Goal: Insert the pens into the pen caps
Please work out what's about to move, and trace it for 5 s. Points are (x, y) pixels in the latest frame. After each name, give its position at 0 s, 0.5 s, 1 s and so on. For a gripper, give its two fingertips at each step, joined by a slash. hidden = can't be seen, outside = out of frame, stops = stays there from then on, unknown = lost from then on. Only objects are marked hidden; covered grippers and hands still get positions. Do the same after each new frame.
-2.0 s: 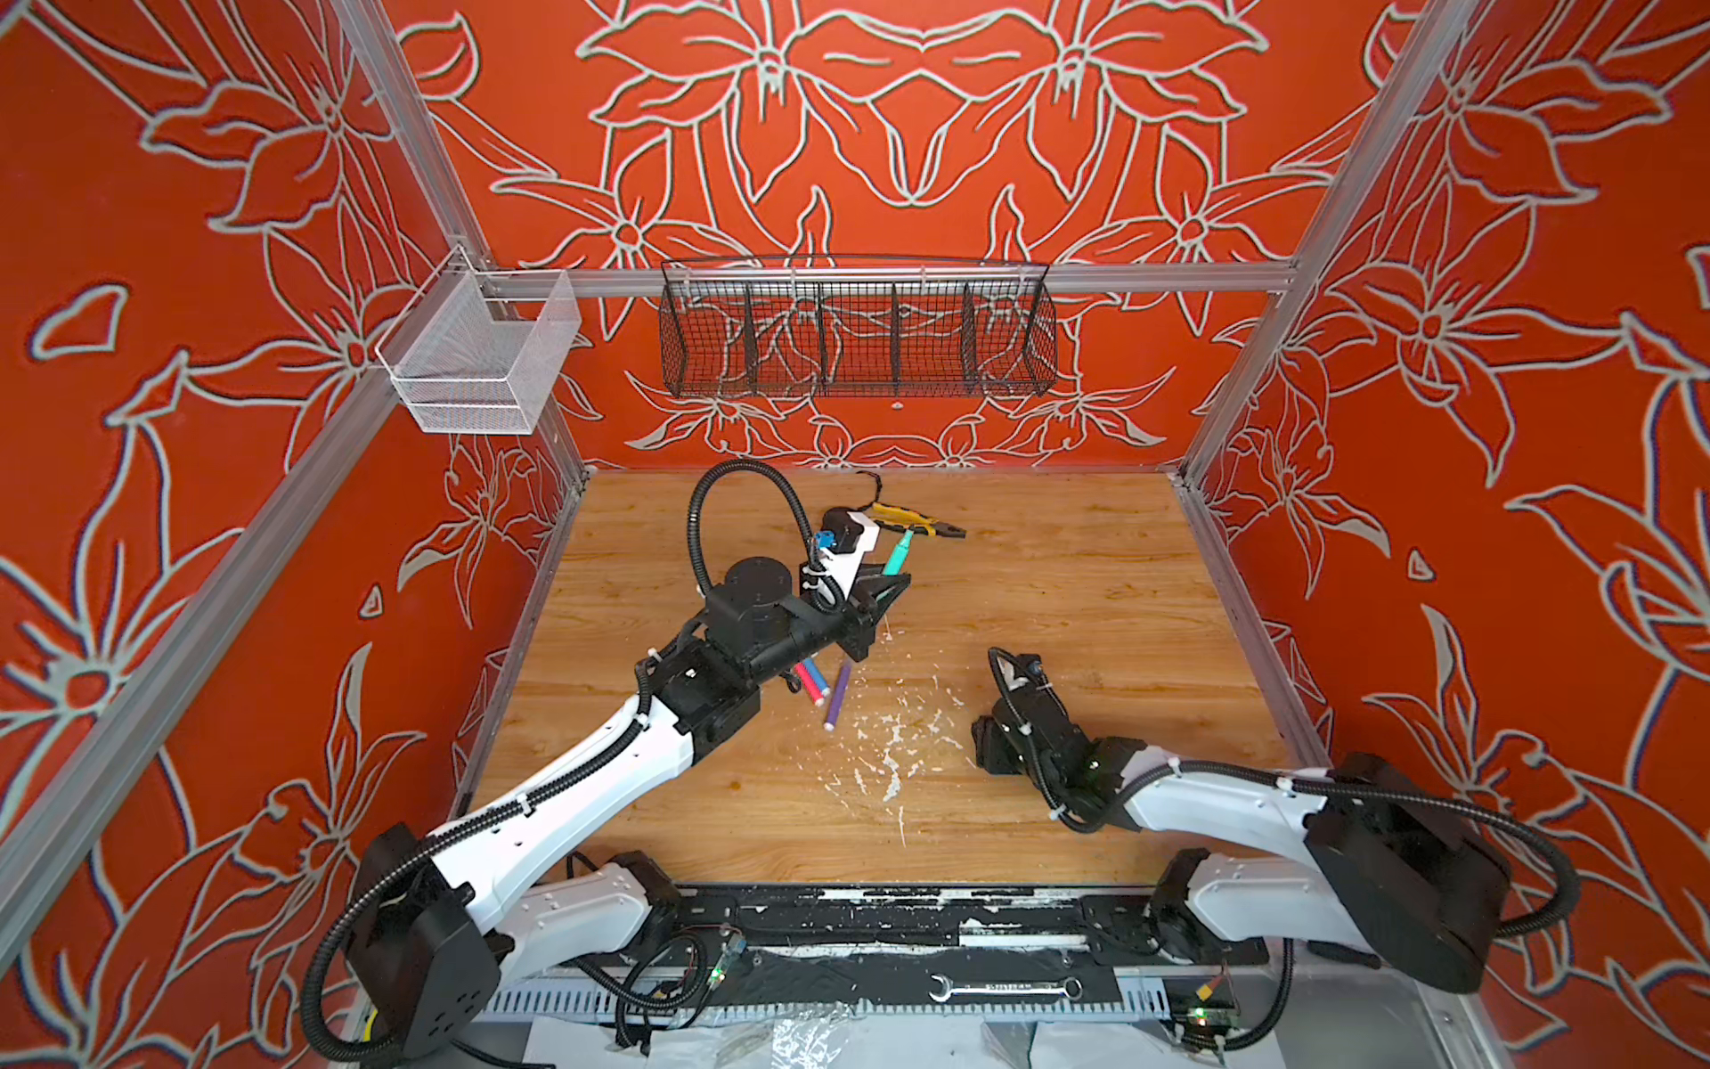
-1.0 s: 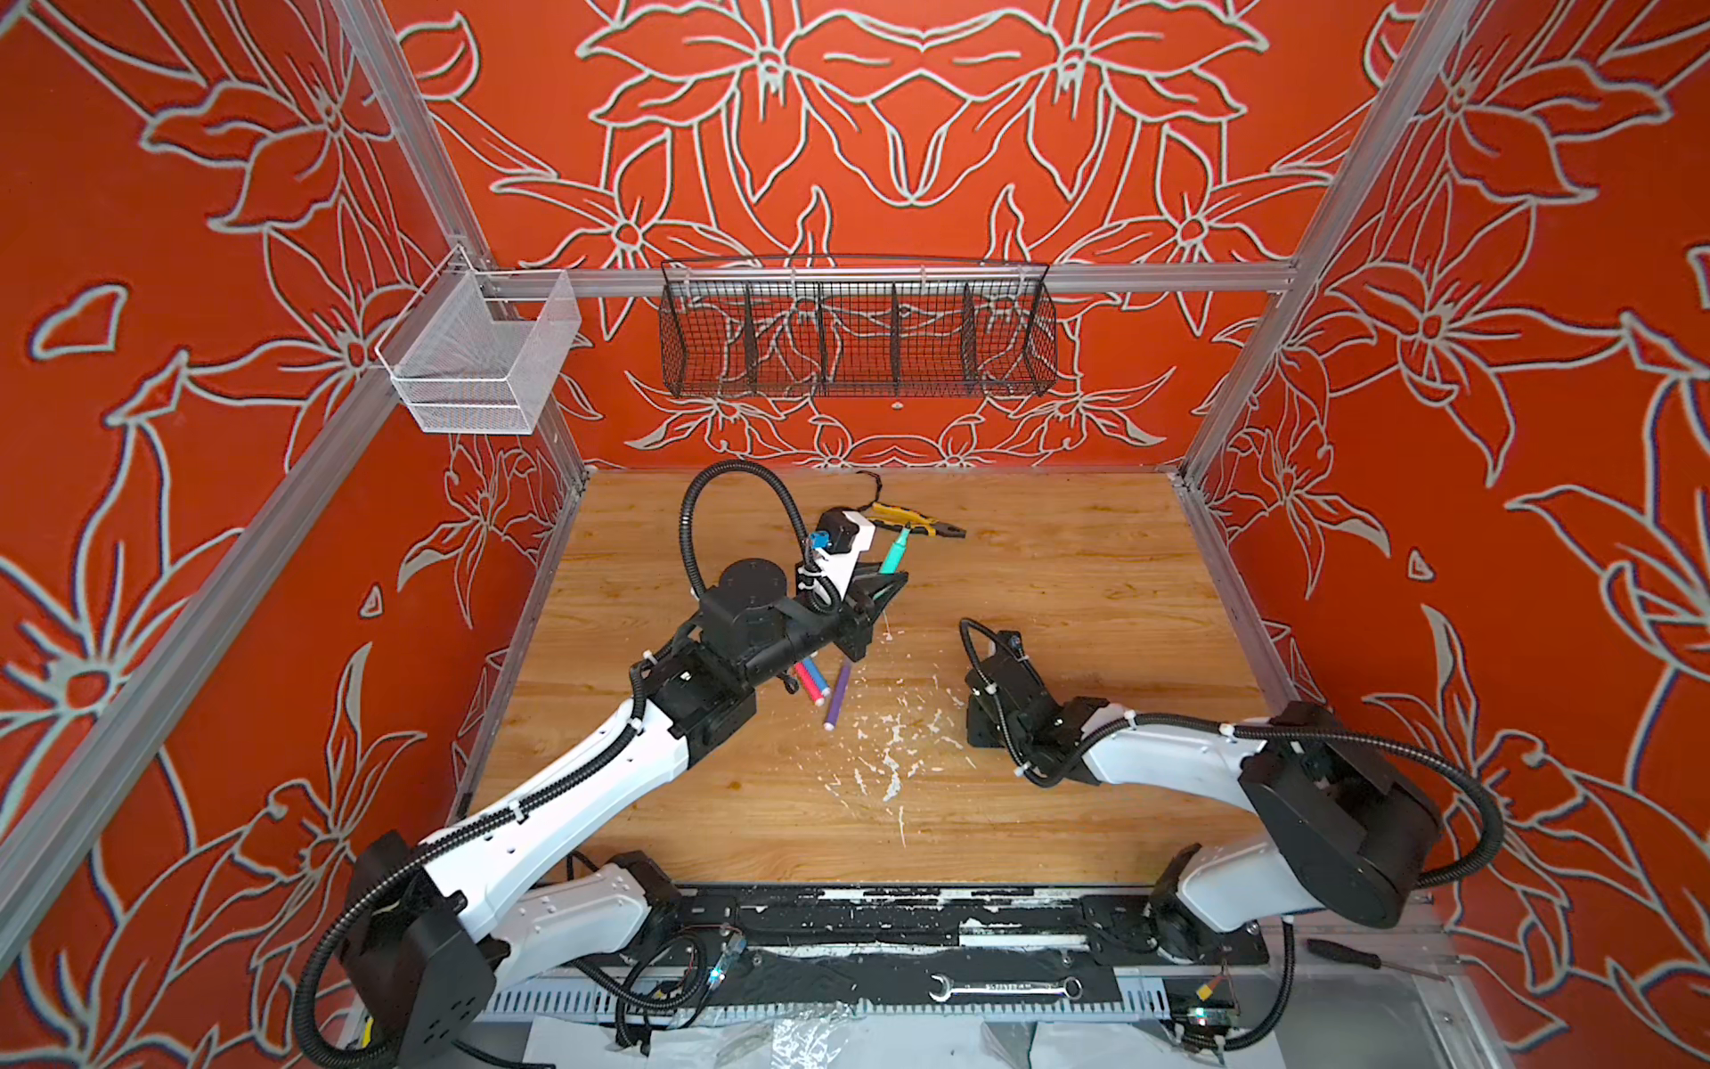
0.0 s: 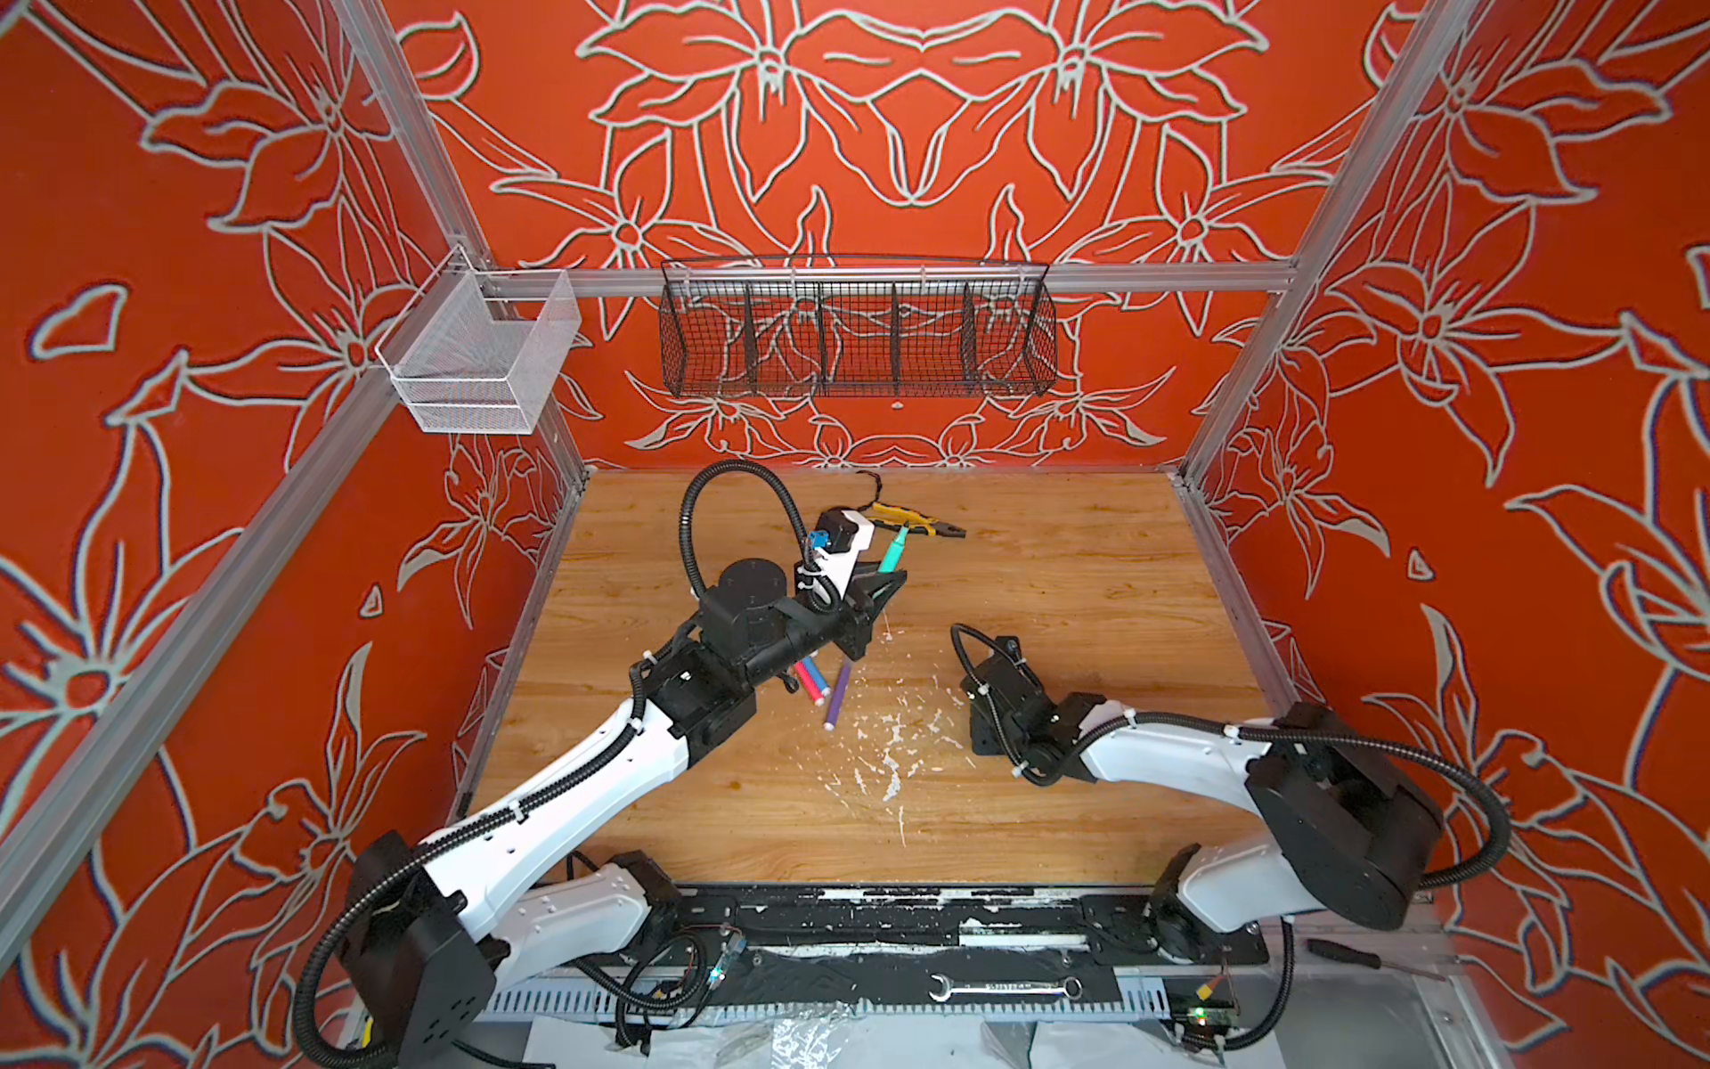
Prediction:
clear pen cap: hidden hidden (1071, 657) (1040, 588) (1025, 558) (1001, 539) (964, 535) (951, 529) (943, 524) stops
left gripper: (887, 567)/(906, 575) (887, 567)/(906, 575) (890, 572)/(908, 580) (902, 581)/(921, 590) (910, 585)/(928, 597) stops
right gripper: (978, 732)/(981, 716) (1002, 748)/(1005, 735) (1063, 665)/(1077, 660) (1035, 596)/(1048, 591) (1018, 568)/(1033, 561) (993, 549)/(1009, 541) (956, 544)/(972, 536) (943, 537)/(959, 531) (934, 532)/(951, 527) stops

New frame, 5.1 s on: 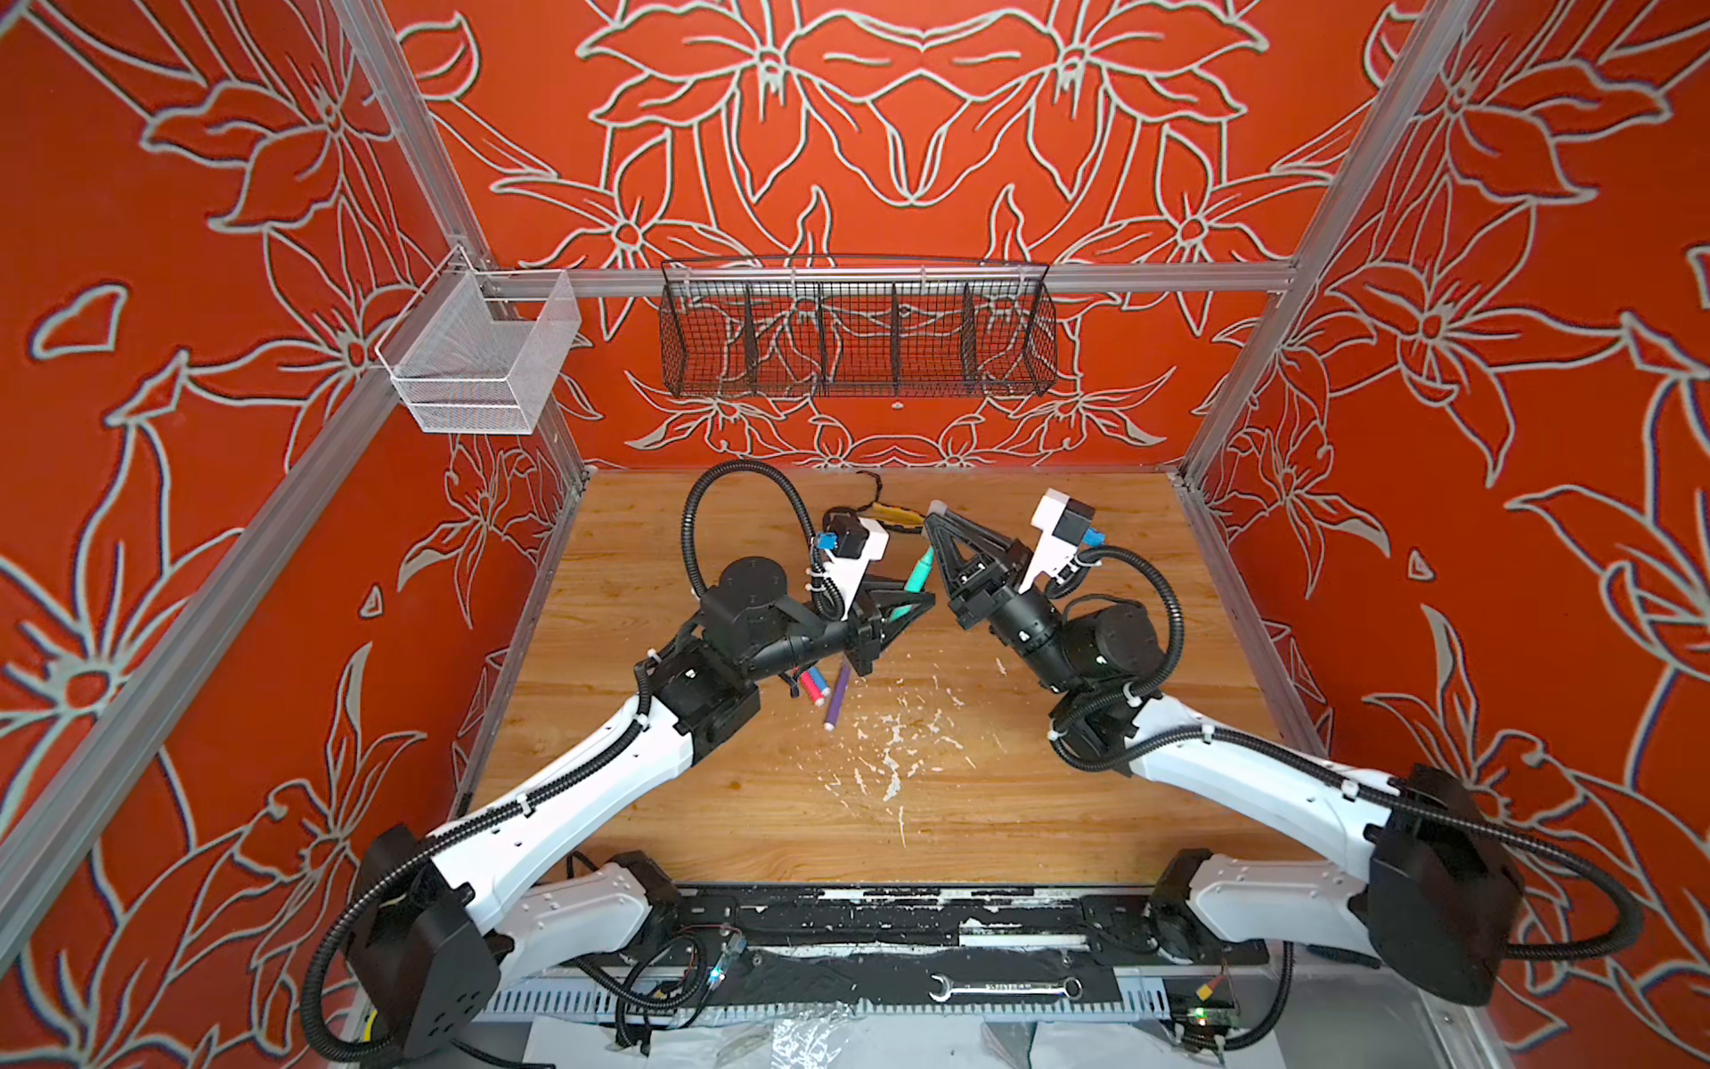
green pen: (911, 585) (907, 588) (904, 590) (902, 590) (897, 591) (889, 601) (882, 615) (877, 610) (874, 594) (878, 606) (884, 624)
clear pen cap: (935, 510) (931, 517) (928, 521) (928, 522) (925, 527) (917, 538) (911, 555) (899, 561) (885, 561) (892, 572) (907, 587)
left gripper: (911, 588)/(932, 601) (907, 592)/(928, 604) (904, 593)/(925, 604) (902, 593)/(922, 604) (897, 595)/(917, 606) (890, 604)/(911, 615) (884, 617)/(903, 628) (876, 616)/(894, 627) (867, 606)/(884, 617) (872, 613)/(890, 625) (879, 625)/(897, 640)
right gripper: (927, 518)/(943, 513) (923, 527)/(939, 520) (920, 531)/(936, 523) (920, 532)/(936, 525) (916, 535)/(932, 530) (906, 546)/(923, 541) (900, 563)/(918, 557) (889, 580)/(908, 570) (874, 598)/(895, 581) (884, 606)/(918, 574) (877, 587)/(907, 562)

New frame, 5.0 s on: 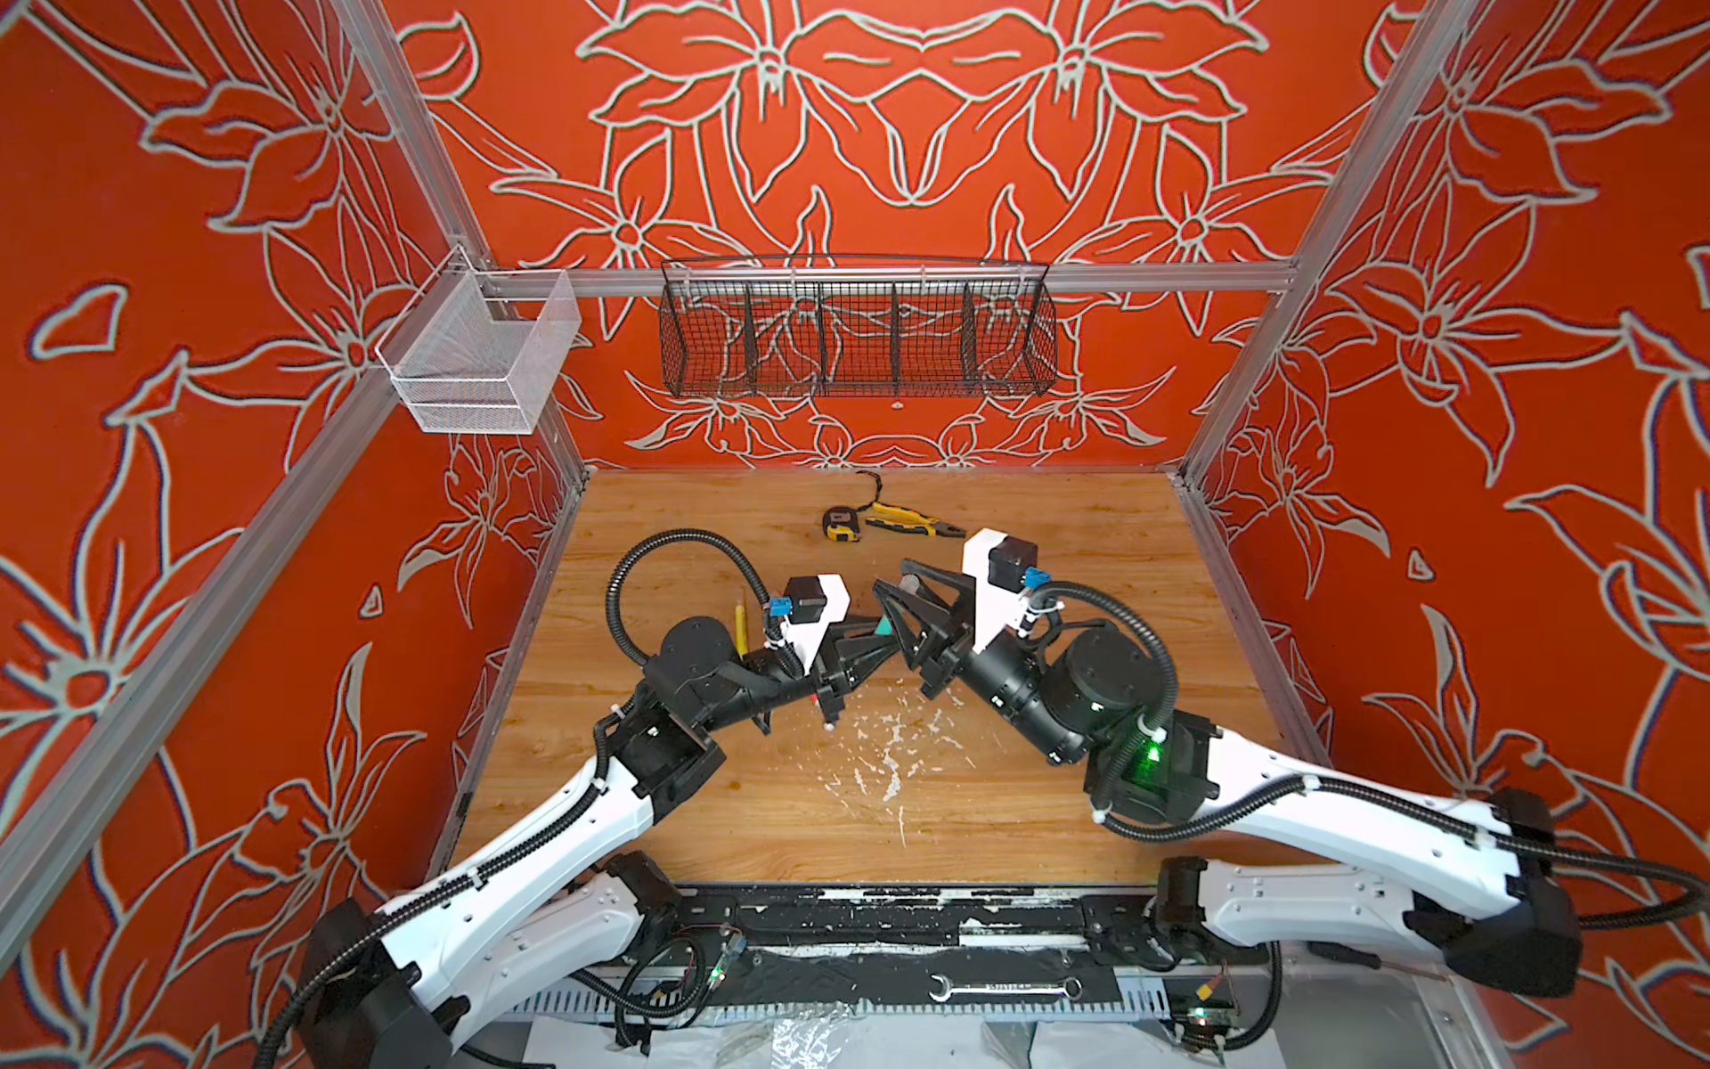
green pen: (884, 625) (887, 628) (896, 635) (898, 640) (869, 615) (831, 564) (843, 628) (872, 708) stops
clear pen cap: (908, 588) (910, 591) (919, 601) (921, 607) (885, 583) (839, 532) hidden hidden hidden hidden (884, 671)
left gripper: (879, 625)/(898, 641) (882, 627)/(901, 643) (891, 633)/(909, 647) (894, 640)/(909, 657) (869, 616)/(885, 629) (834, 567)/(855, 575) (841, 634)/(863, 638) (868, 706)/(887, 709) (871, 714)/(892, 717) (864, 697)/(899, 698) (724, 617)/(833, 625)
right gripper: (876, 585)/(906, 561) (880, 587)/(898, 573) (893, 593)/(909, 583) (899, 603)/(915, 595) (891, 665)/(911, 644) (882, 740)/(906, 700) (985, 700)/(1049, 679) (1087, 660)/(1175, 674) (1101, 659)/(1194, 669) (1085, 646)/(1185, 666) (1067, 612)/(1177, 618)

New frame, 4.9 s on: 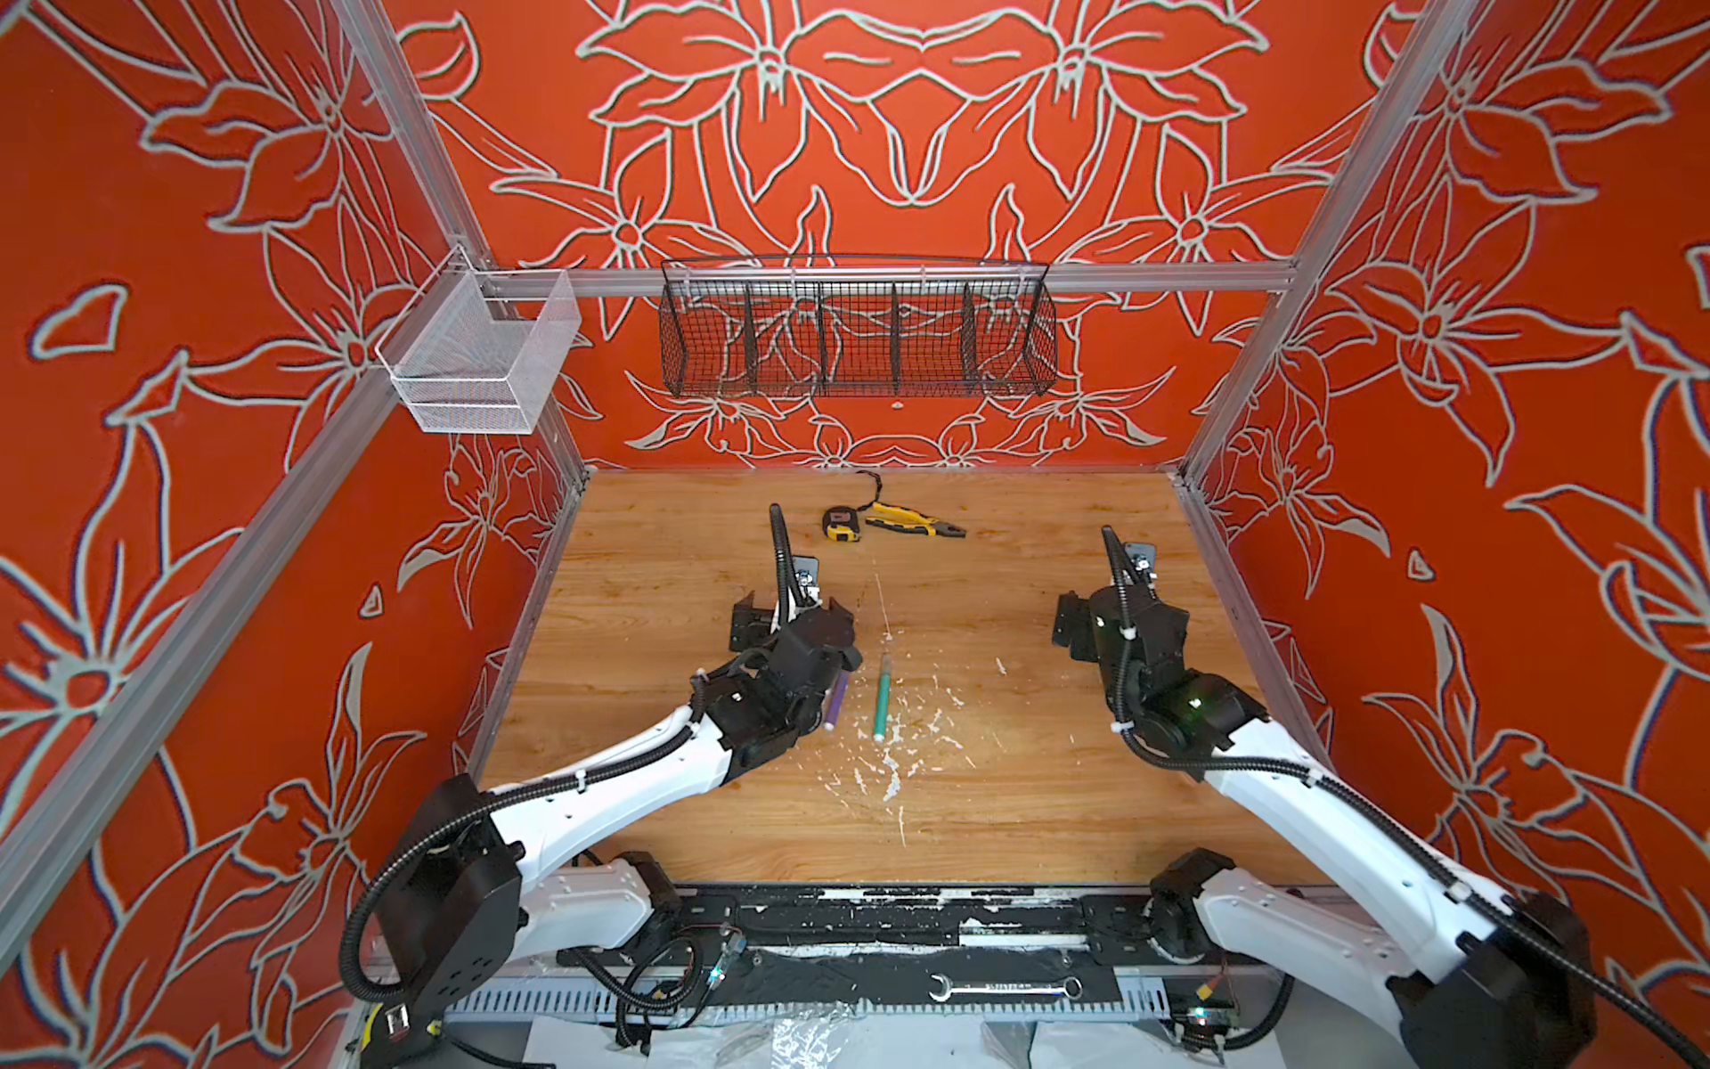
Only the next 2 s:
left gripper: (740, 615)/(852, 625) (681, 624)/(782, 625) (632, 654)/(723, 640) (622, 661)/(707, 643) (634, 645)/(715, 633)
right gripper: (1063, 599)/(1176, 607) (1077, 648)/(1181, 651) (1082, 650)/(1179, 652) (1082, 635)/(1174, 639) (1082, 629)/(1171, 634)

